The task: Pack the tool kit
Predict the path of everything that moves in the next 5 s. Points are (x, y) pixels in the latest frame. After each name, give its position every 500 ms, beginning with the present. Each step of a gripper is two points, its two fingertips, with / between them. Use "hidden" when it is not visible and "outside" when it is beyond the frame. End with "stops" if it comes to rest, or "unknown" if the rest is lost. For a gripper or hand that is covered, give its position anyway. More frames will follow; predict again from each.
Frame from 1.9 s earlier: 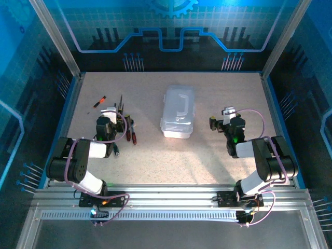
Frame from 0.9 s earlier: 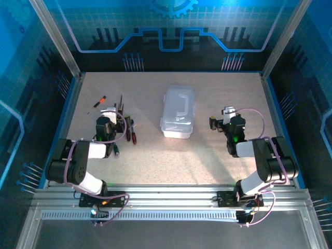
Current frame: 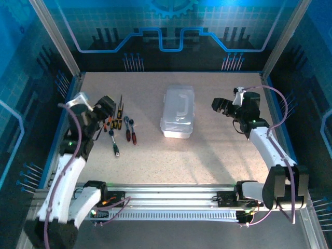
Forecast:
clear plastic toolbox: (178, 112) (176, 112) (174, 111) (171, 116) (169, 121) (169, 121) (169, 121) (169, 121) (167, 120) (168, 119) (169, 118)
left gripper: (114, 102)/(114, 103) (140, 105)/(140, 107) (166, 108)/(165, 110) (170, 116)/(169, 118) (169, 121)/(166, 123) (170, 116)/(163, 119) (173, 120)/(168, 121) (171, 120)/(170, 121) (168, 119)/(167, 120) (168, 117)/(167, 118) (169, 116)/(168, 117)
right gripper: (212, 106)/(213, 108) (201, 109)/(202, 111) (190, 112)/(191, 114) (186, 116)/(187, 117) (186, 119)/(186, 121) (188, 119)/(188, 121) (186, 117)/(186, 119) (184, 117)/(184, 119) (182, 115)/(182, 117) (184, 113)/(185, 117) (187, 112)/(188, 118)

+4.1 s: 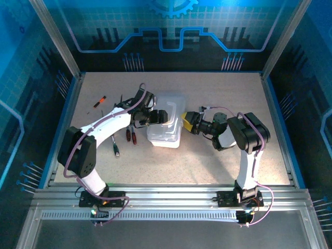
clear plastic toolbox: (167, 120) (168, 119) (169, 117) (170, 116) (170, 115) (169, 115) (169, 114) (169, 112) (171, 114) (174, 117) (175, 119)
left gripper: (168, 118)/(167, 119) (169, 117)/(168, 118) (170, 116)/(169, 117) (171, 114)/(170, 115) (170, 113)/(169, 114) (169, 113)/(168, 114) (170, 112)/(169, 113) (170, 111)/(169, 112) (172, 113)/(171, 114) (176, 116)/(174, 117) (178, 117)/(173, 119)
right gripper: (182, 115)/(182, 117) (185, 113)/(185, 118) (187, 112)/(188, 118) (190, 110)/(191, 119) (186, 110)/(187, 119) (185, 109)/(186, 119) (185, 107)/(186, 118) (197, 103)/(197, 110) (202, 104)/(202, 108) (200, 110)/(202, 113) (201, 114)/(202, 116)

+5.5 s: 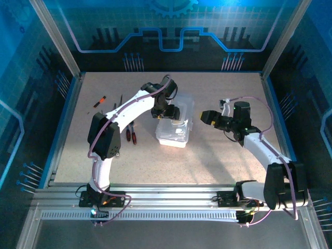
clear plastic toolbox: (175, 120) (186, 118) (193, 116) (196, 115) (198, 116) (197, 116) (194, 116) (191, 117) (188, 118) (186, 119) (183, 120)
left gripper: (178, 115)/(169, 119) (184, 112)/(170, 121) (187, 110)/(174, 122) (189, 111)/(176, 123) (187, 109)/(172, 122) (173, 108)/(159, 119) (171, 109)/(157, 122) (171, 107)/(158, 120) (169, 108)/(157, 120) (165, 109)/(153, 121) (159, 107)/(147, 118)
right gripper: (199, 115)/(201, 118) (197, 112)/(199, 115) (198, 108)/(200, 110) (197, 106)/(199, 109) (197, 104)/(199, 106) (187, 104)/(188, 106) (174, 109)/(176, 112) (172, 111)/(173, 113) (186, 110)/(188, 113) (208, 114)/(209, 116) (211, 128)/(212, 130)

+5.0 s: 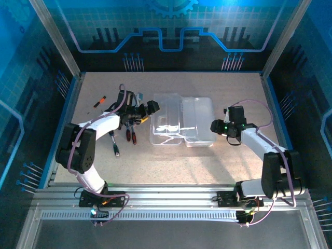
green-handled ratchet wrench: (114, 144) (114, 144) (114, 144) (114, 144) (114, 144) (114, 144) (120, 147) (123, 149) (123, 148) (122, 146) (125, 137)
left gripper: (159, 107)/(147, 118) (148, 110)/(135, 122) (134, 121)/(121, 131) (122, 137)/(111, 145) (119, 139)/(113, 144) (117, 141)/(114, 144) (122, 144)/(119, 147) (124, 146)/(121, 149) (123, 145)/(120, 147) (122, 143)/(119, 145) (126, 134)/(123, 136)
right gripper: (211, 128)/(212, 130) (211, 124)/(213, 127) (211, 122)/(212, 125) (209, 123)/(211, 126) (209, 123)/(211, 126) (209, 123)/(211, 126) (208, 123)/(210, 126) (208, 123)/(210, 126) (208, 123)/(209, 126) (207, 123)/(208, 126) (196, 123)/(201, 126)

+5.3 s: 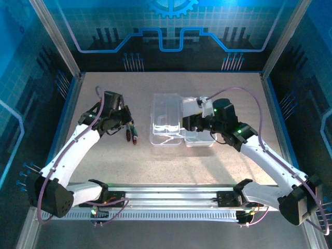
green-handled ratchet wrench: (132, 126) (155, 121) (157, 118) (166, 115) (198, 110) (202, 116) (198, 119) (194, 120) (190, 122) (188, 123) (188, 123)
left gripper: (132, 122)/(129, 124) (155, 114)/(152, 116) (157, 109)/(149, 116) (154, 108)/(143, 119) (138, 121)/(127, 133) (138, 124)/(127, 136) (139, 124)/(128, 136) (139, 124)/(129, 136) (140, 124)/(129, 136) (139, 124)/(128, 135) (136, 124)/(126, 131)
right gripper: (182, 123)/(190, 127) (155, 128)/(165, 131) (157, 126)/(163, 129) (165, 123)/(168, 126) (194, 119)/(198, 121) (199, 123)/(203, 125) (197, 124)/(201, 126) (195, 121)/(201, 124) (194, 119)/(200, 121) (194, 118)/(202, 121) (198, 120)/(205, 123)

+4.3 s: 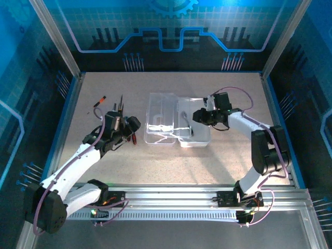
dark red-handled ratchet wrench: (128, 129) (128, 128) (128, 128) (128, 127) (128, 127) (128, 127) (128, 128) (133, 119) (143, 114) (153, 113) (162, 113)
left gripper: (140, 124)/(129, 136) (137, 124)/(127, 133) (135, 124)/(125, 130) (133, 125)/(123, 127) (132, 125)/(126, 127) (129, 125)/(126, 126) (130, 125)/(126, 126) (134, 117)/(131, 118) (145, 112)/(142, 114) (155, 111)/(151, 113) (164, 110)/(161, 112)
right gripper: (193, 117)/(200, 120) (197, 119)/(204, 122) (200, 121)/(207, 124) (203, 123)/(210, 126) (204, 123)/(211, 126) (204, 122)/(211, 125) (205, 121)/(212, 124) (200, 121)/(208, 125) (188, 123)/(196, 126) (180, 122)/(186, 125) (172, 122)/(177, 124)

